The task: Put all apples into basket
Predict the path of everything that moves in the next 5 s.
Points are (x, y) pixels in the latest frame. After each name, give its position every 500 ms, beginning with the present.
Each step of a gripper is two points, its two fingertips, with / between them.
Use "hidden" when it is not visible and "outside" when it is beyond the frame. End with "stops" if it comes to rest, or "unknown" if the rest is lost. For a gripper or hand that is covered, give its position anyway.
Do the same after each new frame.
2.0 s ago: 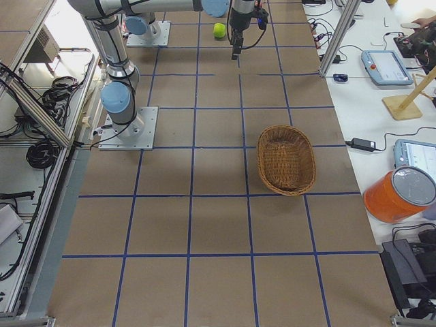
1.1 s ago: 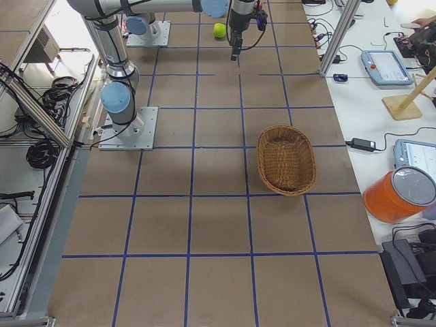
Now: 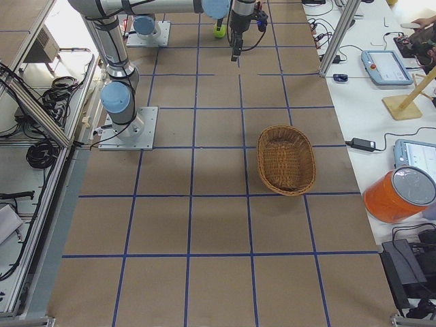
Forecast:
green apple: (219, 30) (224, 31) (229, 32) (234, 48) (239, 64) (240, 67) (240, 67) (240, 67) (240, 67) (241, 66) (243, 64)
robot's left gripper: (220, 20)/(219, 29) (218, 27)/(217, 36) (225, 31)/(227, 38) (233, 50)/(237, 57) (236, 60)/(241, 69) (239, 40)/(243, 49) (237, 5)/(237, 15) outside outside/(221, 3) (220, 5)/(217, 12) (221, 4)/(218, 11)
robot's right gripper: (232, 48)/(233, 61) (232, 50)/(234, 63) (232, 46)/(233, 59) (229, 40)/(230, 54) (232, 47)/(233, 60) (244, 60)/(245, 73) (247, 55)/(250, 68) (245, 51)/(249, 63) (237, 55)/(241, 66) (236, 59)/(241, 70) (239, 61)/(243, 70)

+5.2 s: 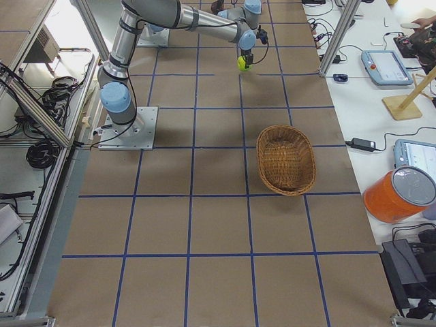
green apple: (244, 63) (264, 84) (280, 113) (282, 155) (283, 173) (281, 176) (280, 179) stops
dark red apple: (217, 7) (217, 7) (220, 8) (230, 10) hidden hidden hidden hidden (241, 68) stops
robot's left gripper: (222, 4)/(219, 12) (222, 6)/(219, 13) (221, 6)/(219, 12) (232, 6)/(232, 12) (244, 27)/(246, 33) (243, 56)/(247, 63) (241, 63)/(245, 71) (245, 49)/(249, 57) (258, 13)/(260, 22) outside/(260, 1) outside/(258, 3)
robot's right gripper: (243, 59)/(246, 68) (267, 63)/(268, 74) (281, 111)/(282, 124) (283, 157)/(288, 172) (281, 171)/(285, 186) (282, 165)/(287, 182) (278, 122)/(283, 138) (270, 81)/(273, 97) (262, 62)/(262, 75) (256, 57)/(253, 68) (249, 57)/(246, 68)

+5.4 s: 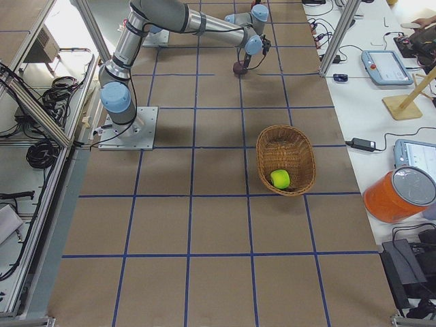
dark red apple: (240, 68) (245, 68) (251, 68) (258, 82) (266, 115) (274, 143) (278, 155) (293, 156) (295, 153) (291, 148) (290, 146)
red-yellow apple: hidden hidden hidden (247, 21) (240, 44) (235, 64) (237, 67) stops
robot's left gripper: (259, 3)/(257, 10) (258, 3)/(256, 10) (256, 4)/(254, 9) (247, 18)/(249, 24) (240, 52)/(243, 59) (235, 59)/(238, 67) (233, 35)/(236, 44) outside/(225, 10) outside outside outside
robot's right gripper: (246, 60)/(244, 71) (242, 64)/(239, 75) (246, 64)/(244, 73) (265, 70)/(261, 81) (270, 104)/(270, 117) (275, 141)/(277, 155) (279, 152)/(282, 166) (282, 146)/(286, 163) (275, 95)/(277, 109) (258, 60)/(258, 72) (250, 55)/(248, 67)

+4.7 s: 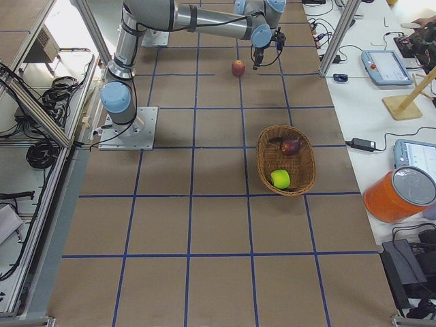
red-yellow apple: (238, 67) (238, 67) (238, 67) (238, 68) (238, 70) (250, 88) (262, 107) (274, 125) (277, 143) (279, 162) (285, 162)
robot's right gripper: (255, 57)/(254, 69) (248, 54)/(247, 66) (243, 57)/(242, 69) (240, 60)/(239, 71) (237, 64)/(236, 74) (247, 58)/(246, 67) (269, 80)/(266, 90) (274, 119)/(274, 131) (275, 144)/(276, 158) (278, 150)/(280, 166) (275, 139)/(277, 156)

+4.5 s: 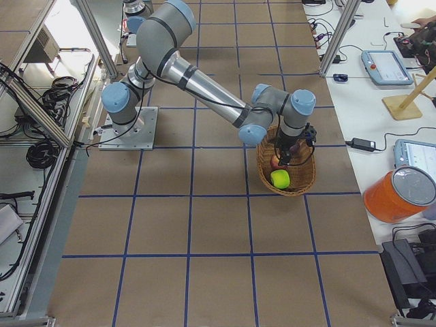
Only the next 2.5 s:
red-yellow apple: (279, 162) (285, 162) (289, 162) stops
robot's right gripper: (278, 149)/(280, 166) (275, 138)/(277, 155) (258, 89)/(259, 106) (232, 54)/(233, 68) (223, 49)/(222, 63) (223, 45)/(223, 58)

